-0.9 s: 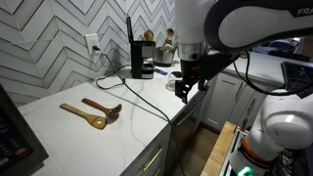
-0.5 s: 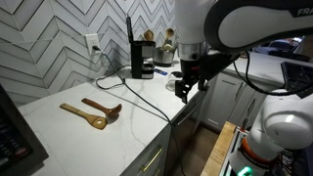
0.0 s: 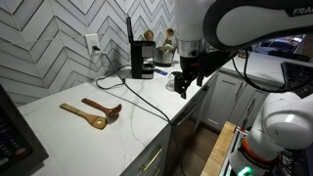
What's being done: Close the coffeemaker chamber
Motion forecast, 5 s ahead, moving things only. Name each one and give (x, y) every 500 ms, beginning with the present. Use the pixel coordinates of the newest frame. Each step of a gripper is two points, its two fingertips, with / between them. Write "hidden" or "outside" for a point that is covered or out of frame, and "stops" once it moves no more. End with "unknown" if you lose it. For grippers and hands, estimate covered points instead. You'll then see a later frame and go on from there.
black robot gripper: (184, 98)/(200, 86) (163, 68)/(178, 60) (152, 60)/(168, 55) (142, 55)/(159, 51) (136, 48)/(153, 46) (132, 41)/(149, 40) (126, 33)/(144, 33) (122, 26)/(140, 27) (123, 22)/(140, 24) (126, 21)/(142, 22) (129, 19)/(144, 21)

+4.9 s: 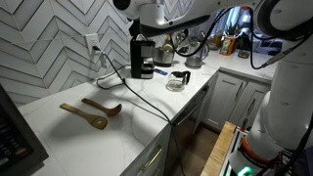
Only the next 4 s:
black coffeemaker lid: (134, 30) (136, 31) (139, 34) (141, 37) (141, 39) (142, 41) stops
black robot gripper: (129, 19)/(144, 21) (132, 20)/(148, 22) (136, 26)/(151, 27) (138, 31)/(154, 32) (140, 35)/(156, 36) (142, 37)/(158, 38) (145, 38)/(160, 39) (148, 37)/(164, 39) (153, 31)/(170, 33)

